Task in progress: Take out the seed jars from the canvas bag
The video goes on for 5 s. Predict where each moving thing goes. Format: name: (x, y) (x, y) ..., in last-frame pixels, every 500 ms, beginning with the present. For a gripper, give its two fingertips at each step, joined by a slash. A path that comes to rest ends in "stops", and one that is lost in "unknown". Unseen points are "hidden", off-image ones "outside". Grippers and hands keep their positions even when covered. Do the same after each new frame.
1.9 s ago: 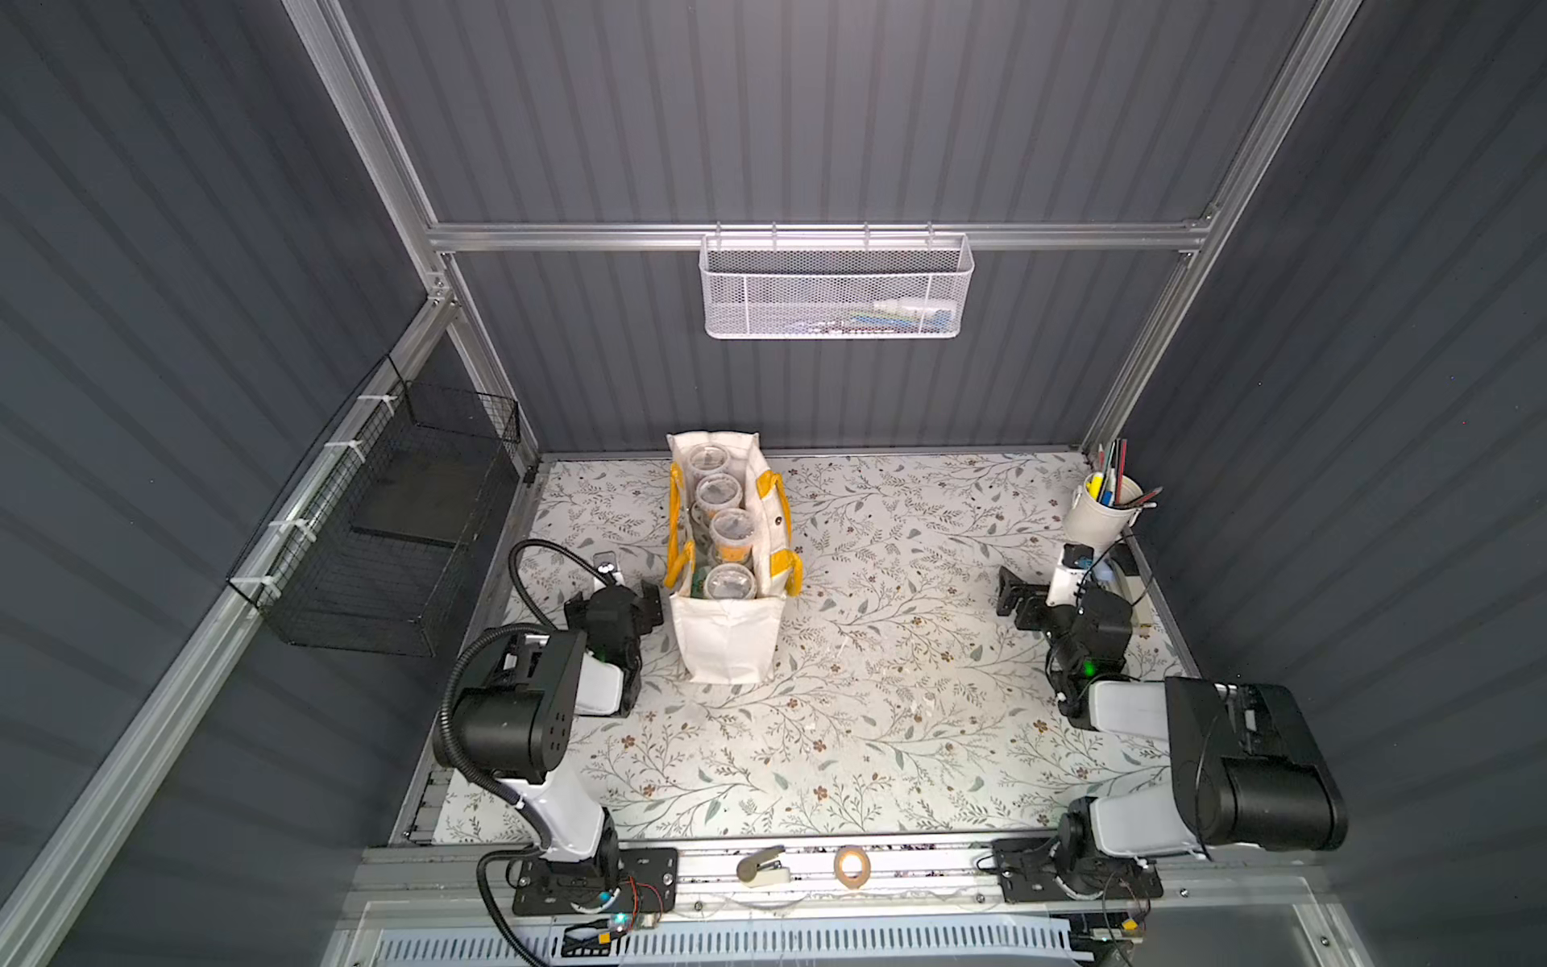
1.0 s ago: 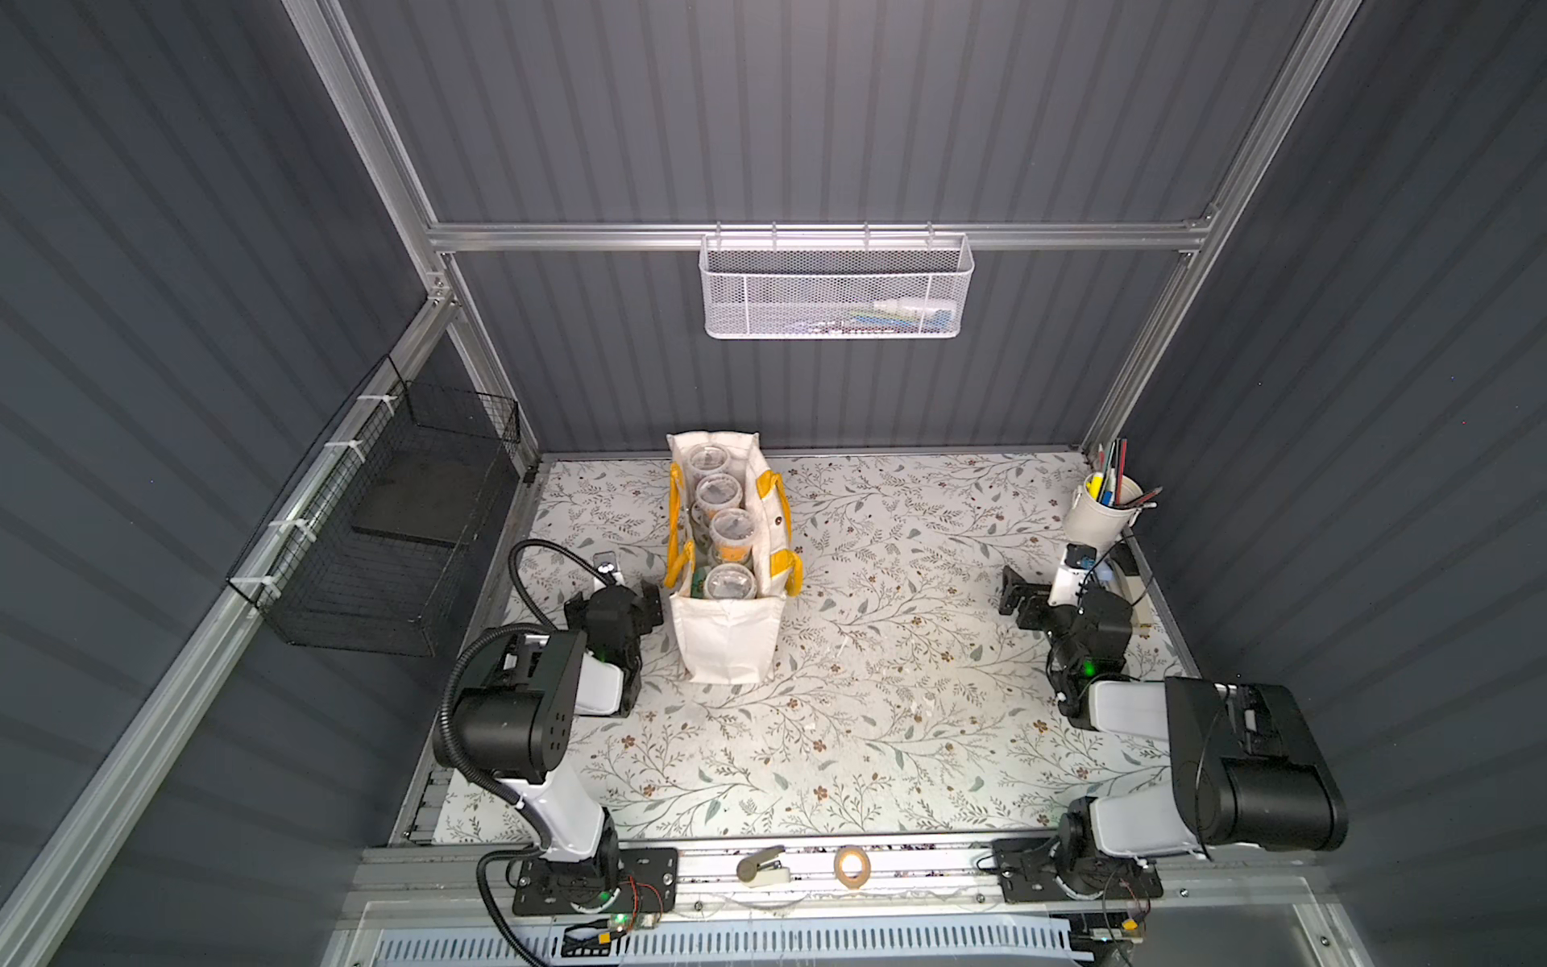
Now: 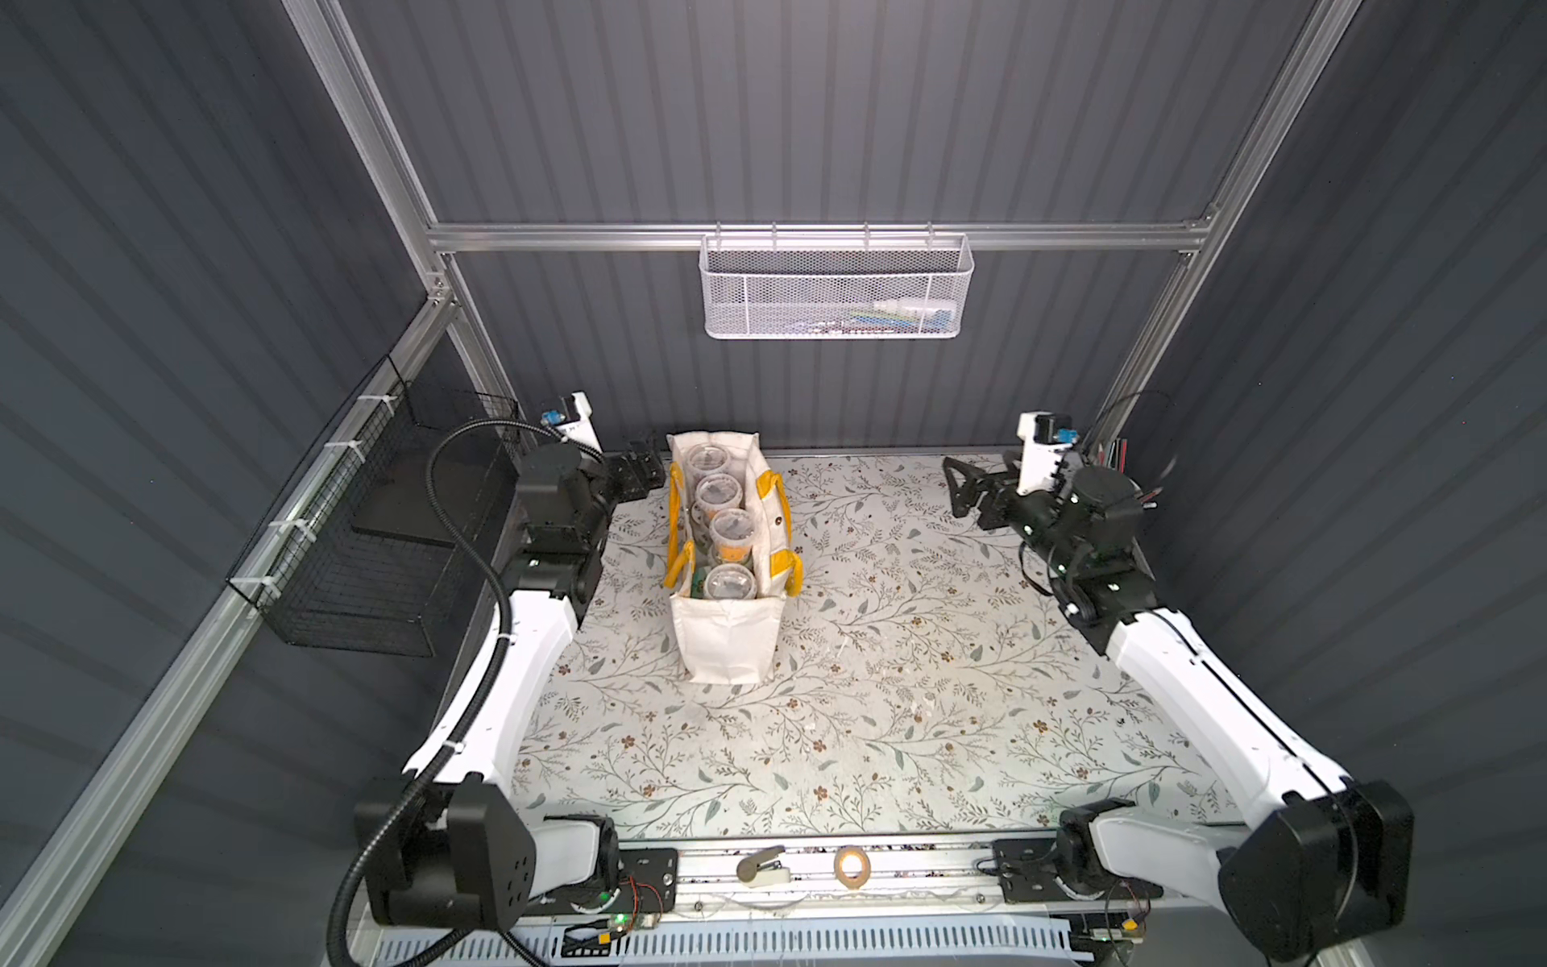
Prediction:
white canvas bag with yellow handles: (728, 558) (728, 558) (728, 558) (725, 559) (723, 561) (723, 561) (723, 561) (723, 561) (731, 577) (738, 591) (738, 592)
clear jar of orange seeds: (732, 534) (732, 534) (732, 534) (731, 535) (730, 537) (730, 537) (730, 537) (730, 537) (745, 555) (757, 569) (757, 571)
clear jar of orange seeds: (718, 500) (718, 500) (718, 500) (716, 501) (713, 503) (713, 503) (713, 503) (713, 503) (721, 518) (728, 530) (730, 532)
clear jar of reddish seeds: (708, 469) (708, 469) (708, 469) (706, 470) (703, 471) (703, 471) (703, 471) (703, 471) (713, 485) (720, 496) (720, 498)
clear jar of dark seeds: (730, 587) (730, 587) (730, 587) (730, 588) (730, 590) (730, 590) (730, 590) (730, 590) (738, 611) (745, 627) (746, 628)
robot's left gripper: (599, 445)/(656, 433) (681, 500)/(707, 495) (675, 495)/(677, 495) (667, 502)/(668, 502) (665, 503)/(666, 503) (665, 503)/(666, 503) (667, 504)/(668, 503) (668, 504)/(669, 504) (677, 514)/(678, 514) (680, 533)/(681, 533) (684, 533)/(685, 532)
robot's right gripper: (943, 462)/(1000, 455) (845, 462)/(893, 447) (757, 479)/(801, 456) (714, 468)/(762, 444) (721, 492)/(766, 474) (761, 491)/(789, 486) (754, 514)/(775, 510) (758, 523)/(779, 520) (775, 541)/(777, 541) (786, 553)/(808, 547) (742, 511)/(780, 488)

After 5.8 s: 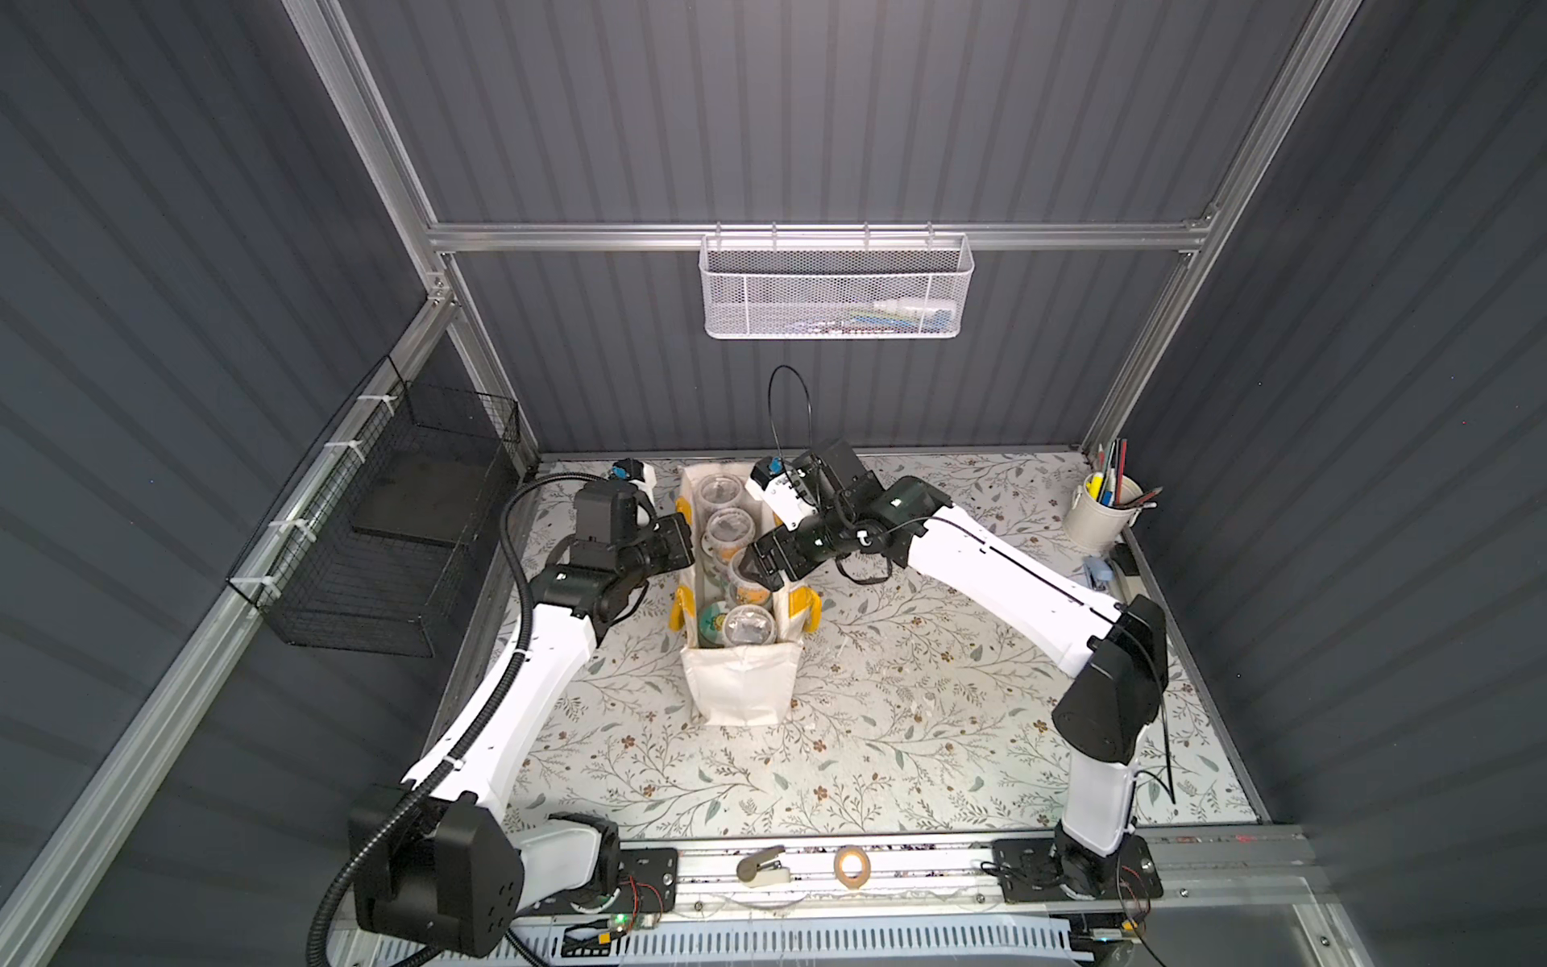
clear jar of orange seeds: (757, 575) (755, 575) (753, 575) (752, 574) (760, 560) (819, 519) (856, 521) (858, 536) stops
robot's right gripper: (741, 572)/(783, 543) (734, 578)/(778, 550) (728, 586)/(769, 557) (725, 587)/(764, 562) (730, 571)/(763, 551) (798, 507)/(833, 492) (838, 520)/(875, 513) (837, 526)/(878, 519) (833, 469)/(877, 463) (719, 494)/(762, 463) (716, 527)/(762, 494)

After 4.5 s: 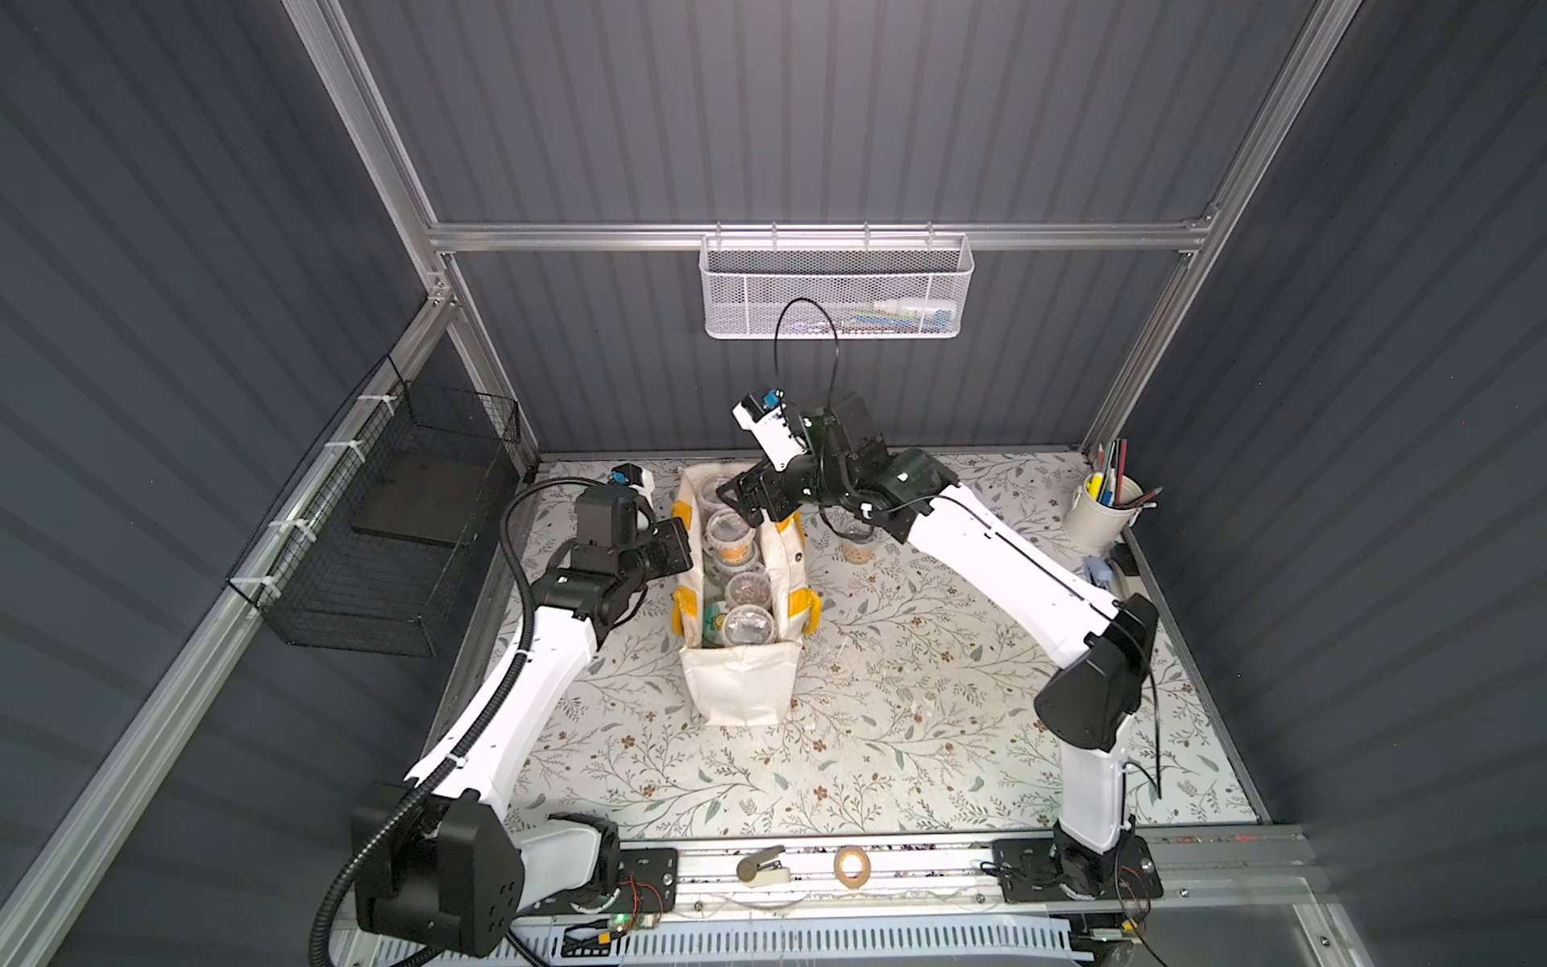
clear jar of orange seeds: (732, 534) (732, 534) (732, 534) (732, 534) (732, 534) (732, 534) (732, 534) (732, 534) (732, 534) (745, 521) (833, 486)
robot's right gripper: (719, 494)/(762, 463) (716, 527)/(762, 494) (708, 545)/(754, 513) (702, 538)/(746, 508) (704, 544)/(740, 519) (713, 529)/(748, 509) (714, 512)/(758, 487) (704, 544)/(747, 517) (708, 539)/(739, 520) (718, 529)/(750, 510) (810, 466)/(844, 457)

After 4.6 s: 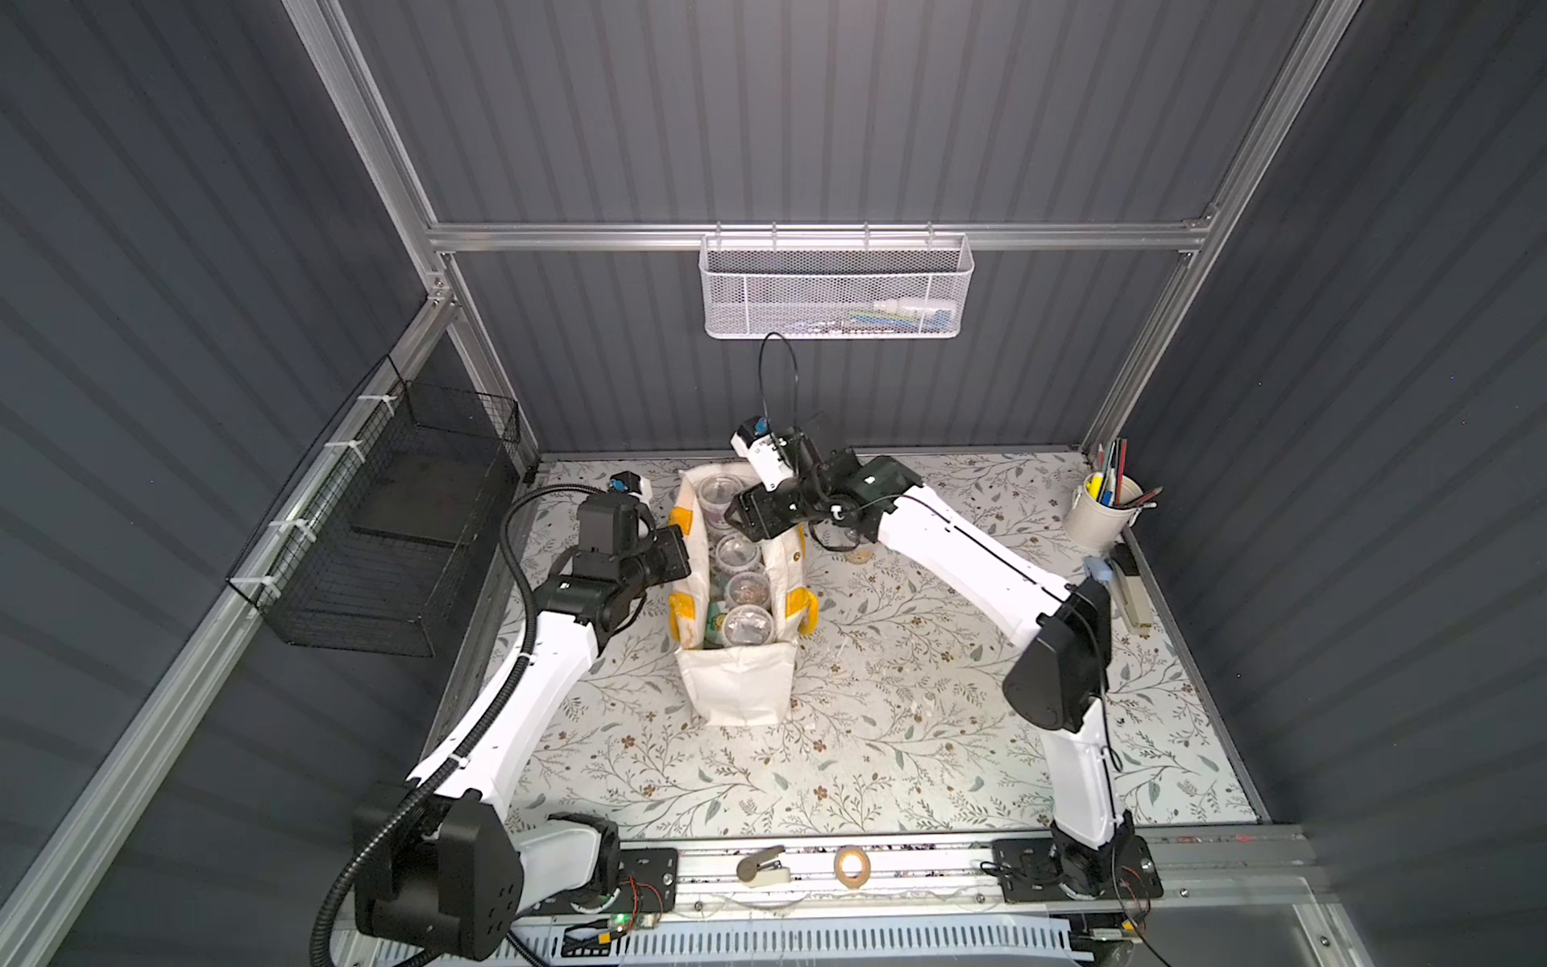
clear jar of orange seeds: (752, 515) (853, 479) (884, 507) (909, 530) (909, 531) (909, 531) (909, 532) hidden hidden hidden hidden
robot's right gripper: (728, 517)/(761, 499) (833, 472)/(867, 466) (884, 500)/(918, 502) (890, 517)/(925, 521) (884, 508)/(927, 512) (788, 456)/(826, 433) (729, 486)/(764, 459) (715, 487)/(754, 463) (708, 494)/(749, 469) (704, 497)/(745, 471) (697, 505)/(737, 478)

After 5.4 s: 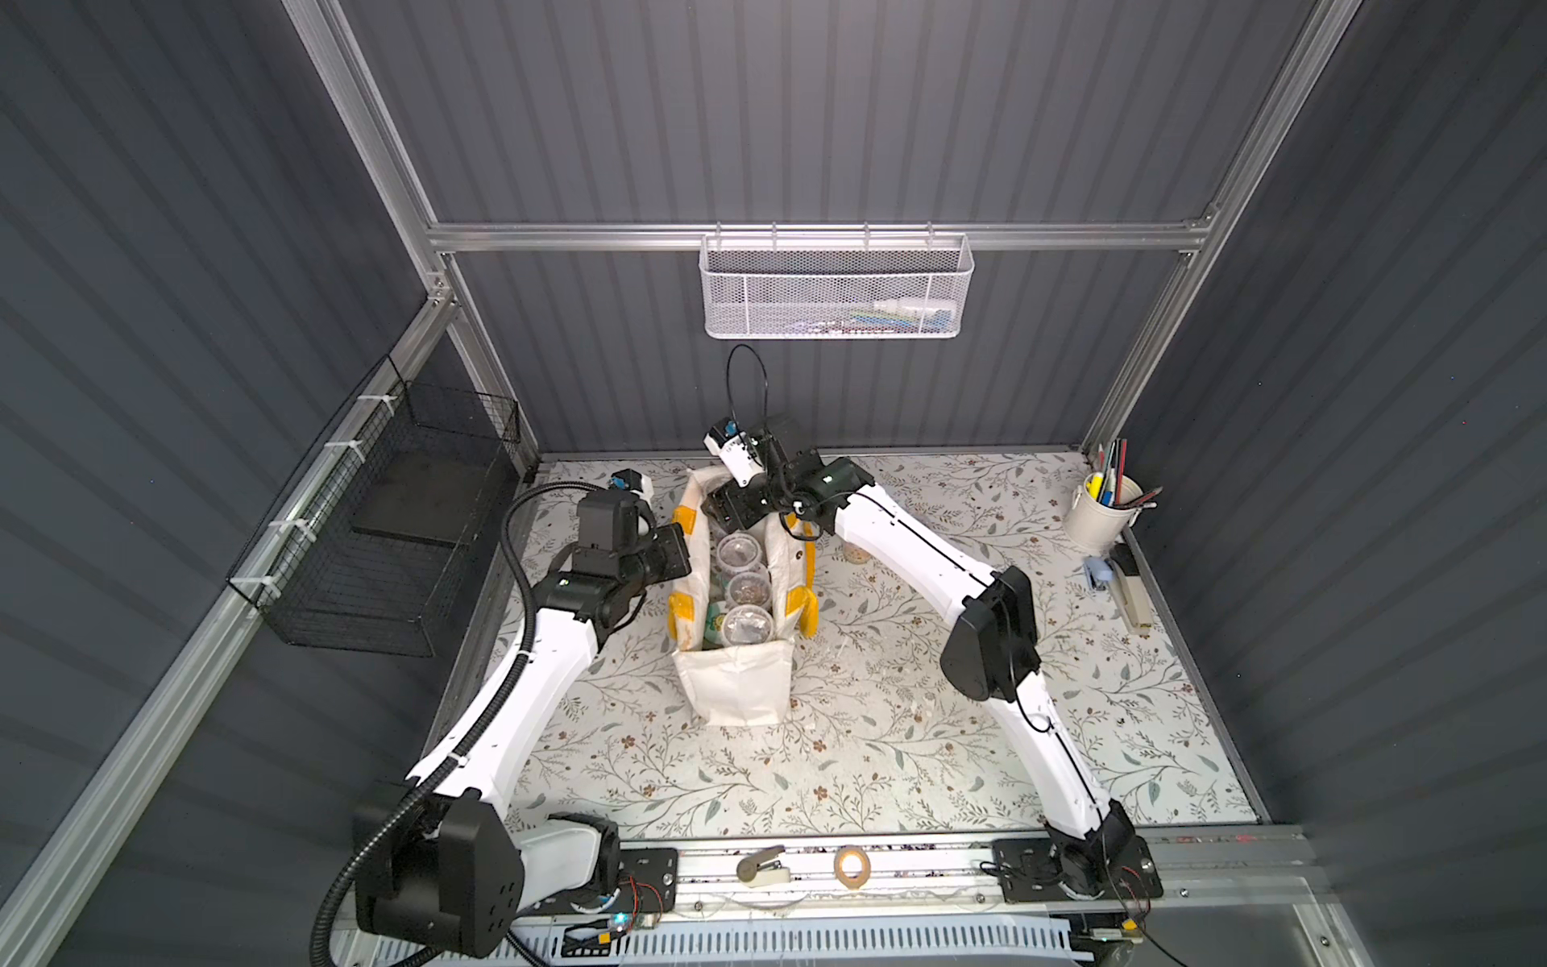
clear jar of reddish seeds: (720, 500) (728, 493) (780, 467) (867, 471) (959, 503) (958, 509) stops
robot's right gripper: (703, 510)/(736, 487) (708, 510)/(740, 488) (745, 468)/(779, 449) (876, 468)/(914, 463) (942, 492)/(980, 499) (941, 507)/(979, 518) (938, 512)/(983, 525) (863, 460)/(910, 452) (757, 559)/(798, 521) (729, 616)/(768, 570) (717, 639)/(757, 588)

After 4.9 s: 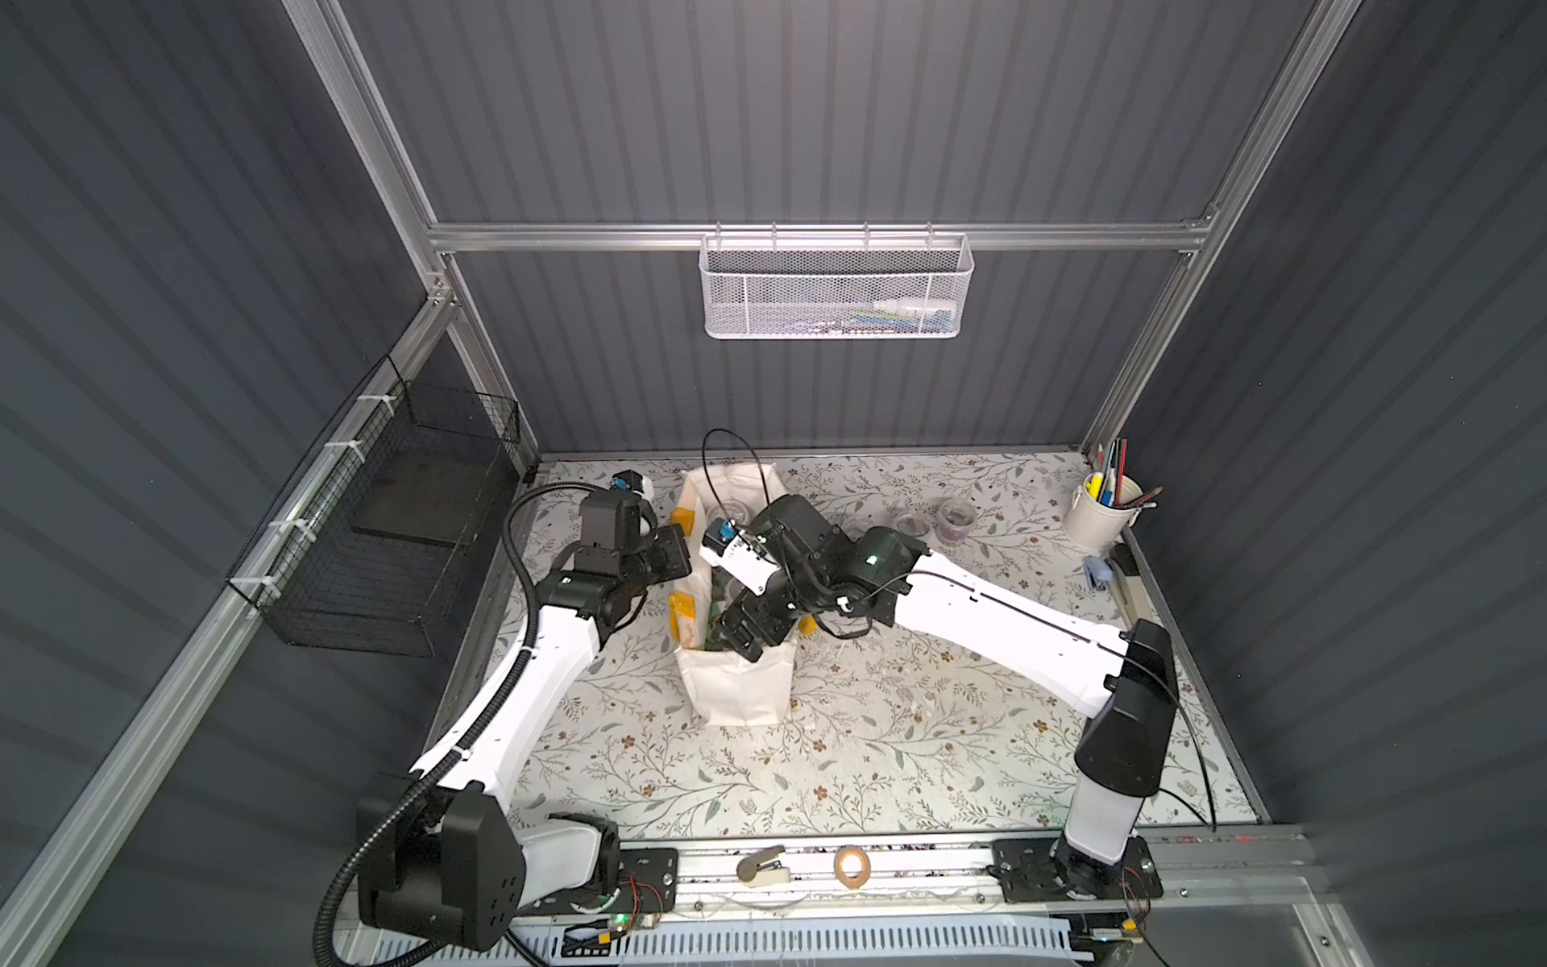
clear jar of dark seeds: (747, 631) (747, 631) (747, 631) (752, 614) (747, 626) (747, 629) (745, 632) (745, 635) (754, 617) (810, 551) (916, 503)
robot's right gripper: (715, 638)/(754, 587) (722, 638)/(760, 589) (722, 639)/(755, 598) (729, 615)/(761, 577) (729, 627)/(766, 581) (724, 629)/(763, 585) (711, 646)/(749, 599) (724, 644)/(754, 607) (725, 633)/(755, 598) (780, 539)/(816, 513) (921, 494)/(962, 494)

